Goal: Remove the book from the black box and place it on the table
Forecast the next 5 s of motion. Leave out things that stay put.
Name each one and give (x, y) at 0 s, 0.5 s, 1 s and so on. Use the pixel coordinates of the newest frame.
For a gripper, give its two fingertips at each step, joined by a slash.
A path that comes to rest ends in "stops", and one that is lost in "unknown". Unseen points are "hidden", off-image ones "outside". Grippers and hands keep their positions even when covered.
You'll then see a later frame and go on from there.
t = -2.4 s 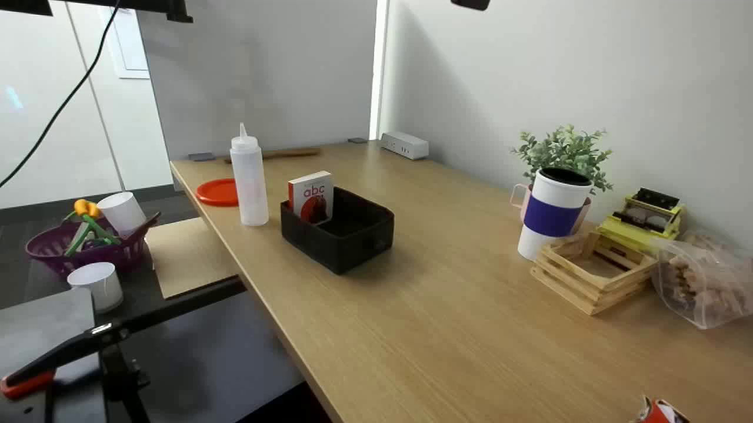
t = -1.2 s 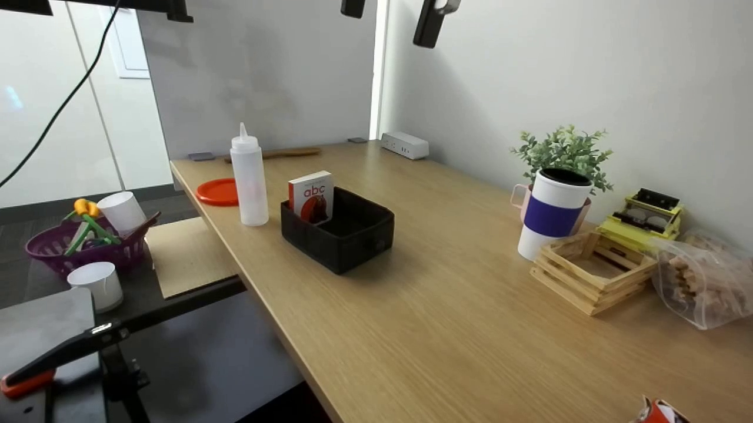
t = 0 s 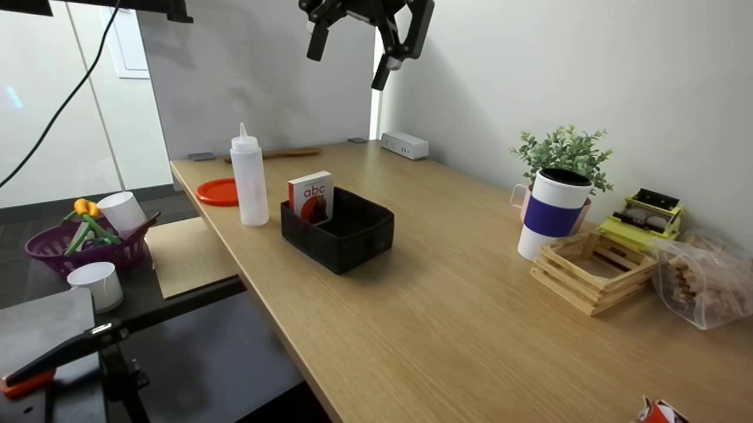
gripper: (376, 89)/(317, 62) (353, 109)/(299, 82) (363, 108)/(315, 84) (349, 110)/(313, 80) (351, 115)/(316, 87) (351, 152)/(321, 130) (350, 159)/(321, 137) (334, 166)/(305, 144) (322, 174)/(296, 157) (329, 181)/(303, 167) (340, 191)/(312, 177)

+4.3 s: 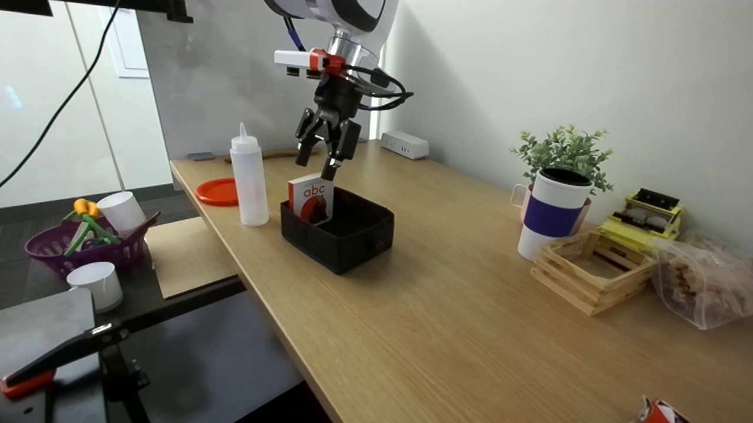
gripper: (327, 179)/(302, 166) (336, 186)/(309, 173) (343, 196)/(316, 181) (336, 193)/(309, 179) (317, 183)/(293, 172) (331, 184)/(303, 174) (346, 185)/(311, 177) (342, 180)/(307, 172) (330, 177)/(296, 165) (329, 186)/(296, 173) (324, 195)/(300, 185)

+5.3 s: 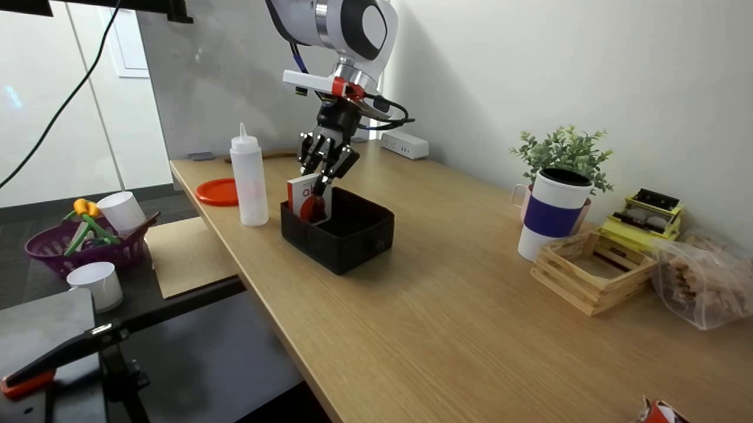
white and orange abc book: (311, 200) (307, 198) (306, 189) (308, 161) (324, 162) (347, 177) (371, 192) (370, 202) (370, 209) (374, 210) (387, 207)
gripper: (318, 195)/(304, 188) (313, 192)/(308, 190) (312, 182)/(308, 180) (310, 152)/(306, 151) (324, 128)/(321, 129) (351, 145)/(347, 145) (377, 179)/(373, 178) (379, 190)/(373, 189) (378, 196)/(372, 195) (381, 197)/(374, 196) (395, 194)/(388, 193)

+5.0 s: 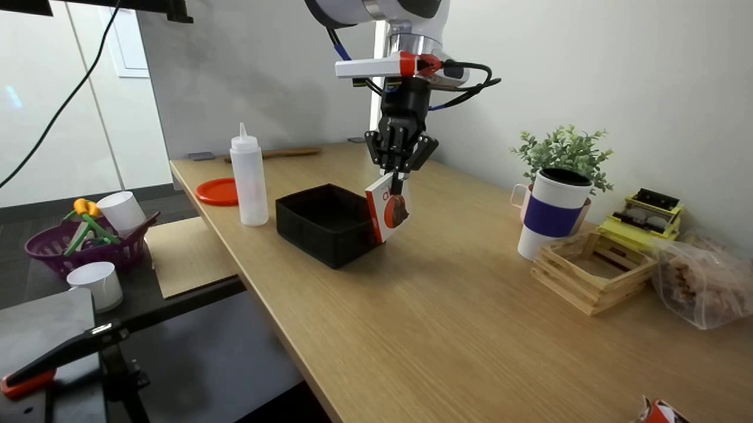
white and orange abc book: (387, 207) (387, 206) (386, 200) (395, 205) (387, 208) (373, 222) (375, 233) (381, 239) stops
gripper: (395, 194)/(388, 193) (394, 194)/(388, 193) (394, 189)/(388, 187) (403, 194)/(397, 192) (395, 198)/(389, 195) (384, 216)/(379, 212) (384, 223)/(379, 218) (391, 227)/(373, 210) (401, 218)/(370, 190) (382, 177)/(350, 151) (379, 180)/(346, 153)

